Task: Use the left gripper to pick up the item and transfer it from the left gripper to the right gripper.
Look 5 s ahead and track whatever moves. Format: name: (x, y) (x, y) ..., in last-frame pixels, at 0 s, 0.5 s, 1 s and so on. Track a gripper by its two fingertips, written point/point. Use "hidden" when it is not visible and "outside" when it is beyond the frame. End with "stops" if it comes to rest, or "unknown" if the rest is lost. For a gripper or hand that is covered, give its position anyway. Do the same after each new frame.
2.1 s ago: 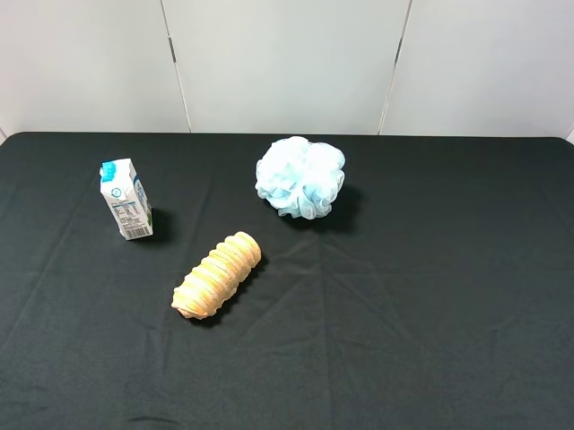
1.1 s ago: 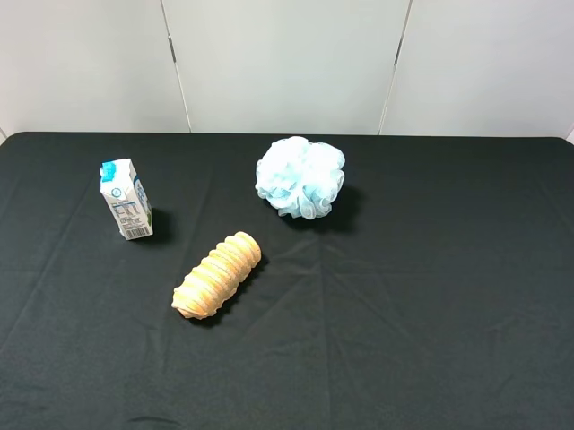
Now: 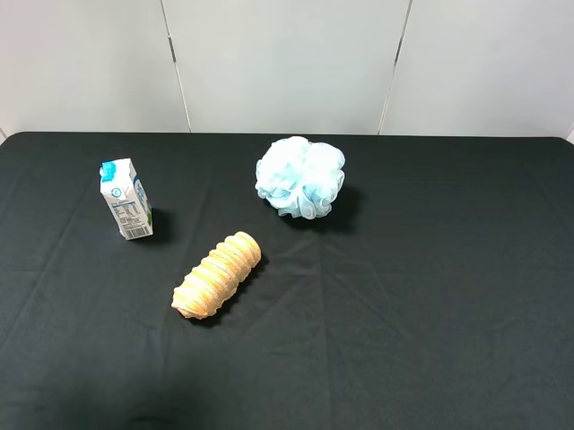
white and blue milk carton: (126, 199) (126, 199) (126, 199) (126, 199) (127, 199) (129, 198) (132, 198) (123, 190) (112, 180) (103, 170) (136, 168)
left gripper: outside (2, 186)/(52, 176) (43, 187)/(127, 177) (91, 198)/(166, 187) (100, 208)/(171, 196) (109, 206)/(161, 197) (117, 205)/(151, 198) (108, 194)/(141, 188) (97, 182)/(131, 177) (87, 170)/(123, 166) (125, 167)/(156, 163)

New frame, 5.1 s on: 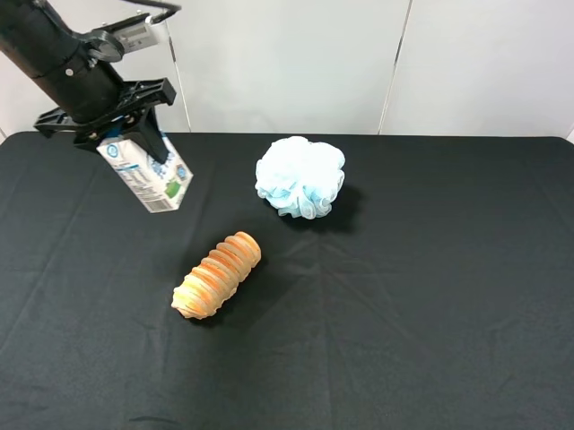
white and blue milk carton: (144, 168) (188, 152) (236, 174) (285, 196) (310, 208) (316, 198) (322, 189) (326, 184) stops
left gripper: (135, 166)/(163, 162) (181, 153)/(205, 149) (229, 174)/(253, 171) (276, 194)/(301, 194) (300, 205)/(326, 205) (308, 196)/(333, 196) (315, 189)/(338, 186) (320, 186)/(345, 181) (322, 186)/(346, 182) stops
right gripper: outside outside outside outside (520, 261)/(572, 189) (407, 259)/(463, 187) (337, 243)/(394, 176) (314, 226)/(370, 161) (303, 228)/(360, 163) (295, 230)/(350, 168) (304, 222)/(339, 182)

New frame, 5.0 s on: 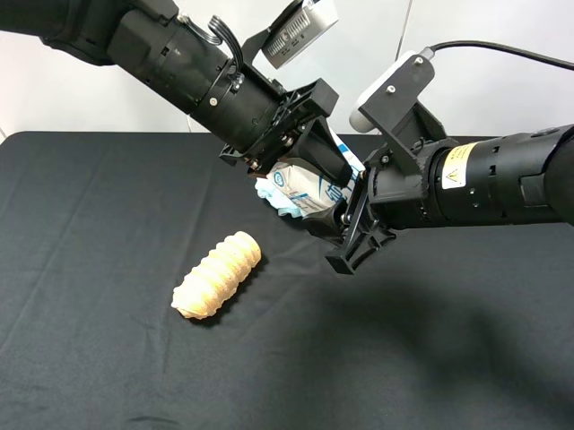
white and blue milk carton: (327, 186) (329, 188) (329, 189) (329, 189) (329, 190) (329, 191) (329, 191) (329, 191) (331, 195) (334, 198) (358, 211)
left gripper: (322, 188)/(346, 185) (294, 191)/(361, 180) (278, 192)/(362, 179) (238, 174)/(317, 171) (197, 155)/(272, 163) (57, 124)/(126, 125) outside outside outside outside outside
right gripper: (304, 222)/(339, 182) (305, 224)/(340, 184) (305, 225)/(340, 185) (305, 226)/(340, 185) (305, 227)/(340, 185) (306, 228)/(341, 187) (306, 228)/(341, 187) (306, 228)/(341, 187) (308, 233)/(342, 191) (309, 236)/(345, 195) (332, 245)/(371, 208)

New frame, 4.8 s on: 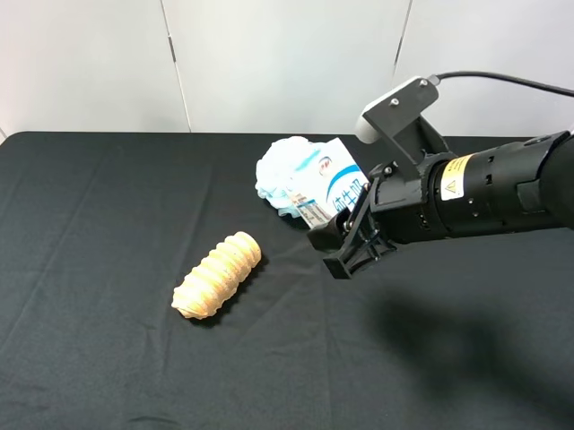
white and blue milk carton: (336, 197) (392, 231) (437, 224) (436, 221) (426, 251) (420, 247) (413, 250) stops
right gripper: (309, 236)/(346, 196) (366, 258)/(408, 224) (406, 248)/(451, 222) (410, 247)/(452, 225) (406, 278)/(443, 256) (401, 273)/(438, 252) (392, 269)/(441, 248) (398, 258)/(461, 238) (422, 222)/(493, 205) outside outside

